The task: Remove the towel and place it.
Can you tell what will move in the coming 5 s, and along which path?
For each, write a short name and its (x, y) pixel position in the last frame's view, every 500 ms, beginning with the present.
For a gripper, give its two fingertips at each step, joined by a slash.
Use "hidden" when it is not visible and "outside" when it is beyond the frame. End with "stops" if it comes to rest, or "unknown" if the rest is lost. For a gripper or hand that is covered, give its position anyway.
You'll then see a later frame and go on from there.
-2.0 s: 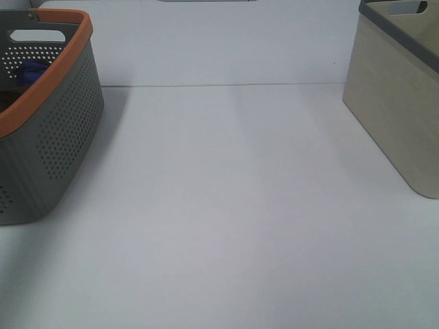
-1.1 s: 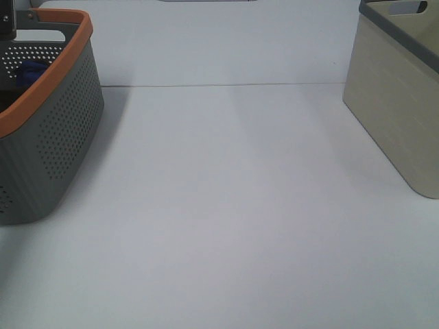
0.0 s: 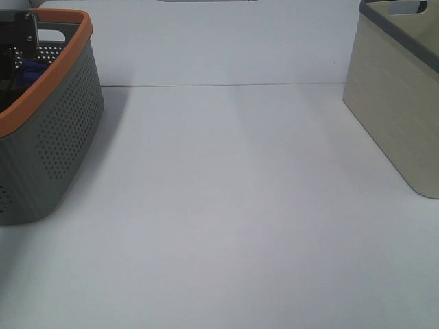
brown towel: (7, 101) (7, 101) (7, 101) (7, 101) (7, 100) (5, 91) (5, 86) (8, 74) (6, 69) (10, 50) (72, 38)

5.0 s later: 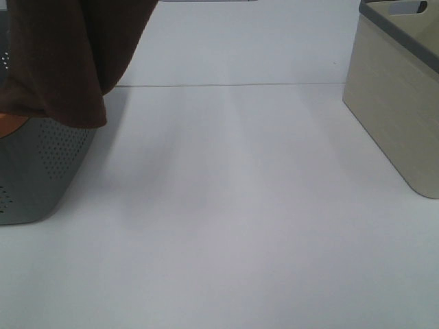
brown towel: (72, 38) (181, 51) (249, 81) (228, 105) (268, 89) (242, 89) (245, 89) (245, 90) (243, 91) (245, 95) (246, 97)
right gripper: outside outside (418, 269)/(429, 328) (386, 125)/(385, 250) (340, 86)/(336, 185) (295, 93)/(278, 146) (286, 96)/(267, 146) (284, 114)/(263, 159) (277, 152)/(249, 187) (266, 173)/(238, 206) (259, 194)/(241, 214)

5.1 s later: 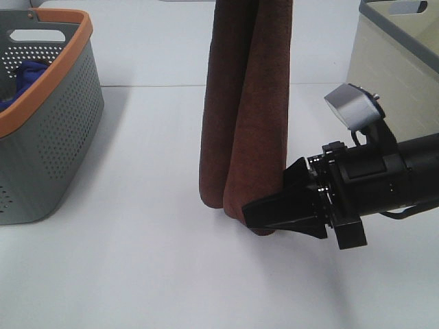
brown towel: (247, 97) (246, 96) (247, 98) (250, 95) (256, 95) (248, 66) (239, 37) (236, 59) (235, 101) (241, 136) (241, 160)
left gripper: outside outside outside outside outside outside outside (162, 29)/(165, 26) (154, 87)/(157, 83) (139, 131)/(142, 127) (136, 172)/(139, 168)
right gripper: (257, 200)/(243, 216) (248, 195)/(243, 200) (264, 187)/(262, 191) (321, 157)/(318, 161) (363, 120)/(361, 124) outside outside (309, 31)/(312, 34) (310, 98)/(314, 102) (322, 151)/(326, 155) (324, 204)/(328, 208)

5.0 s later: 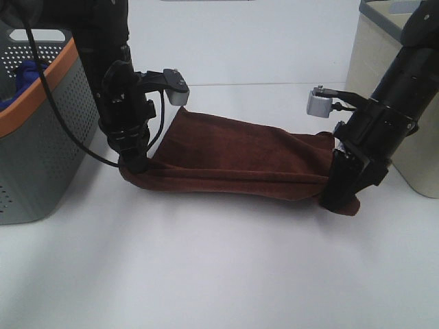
brown towel: (241, 160) (247, 178) (251, 187) stops
left gripper: (136, 172)/(139, 168) (136, 182)/(139, 176) (140, 186)/(145, 178) (151, 190)/(158, 176) (154, 127)/(184, 133) outside outside outside outside outside outside
right gripper: (324, 204)/(328, 208) (319, 219)/(325, 225) (331, 215)/(311, 221) (345, 188)/(306, 195) (364, 124)/(315, 125) outside outside outside outside outside outside

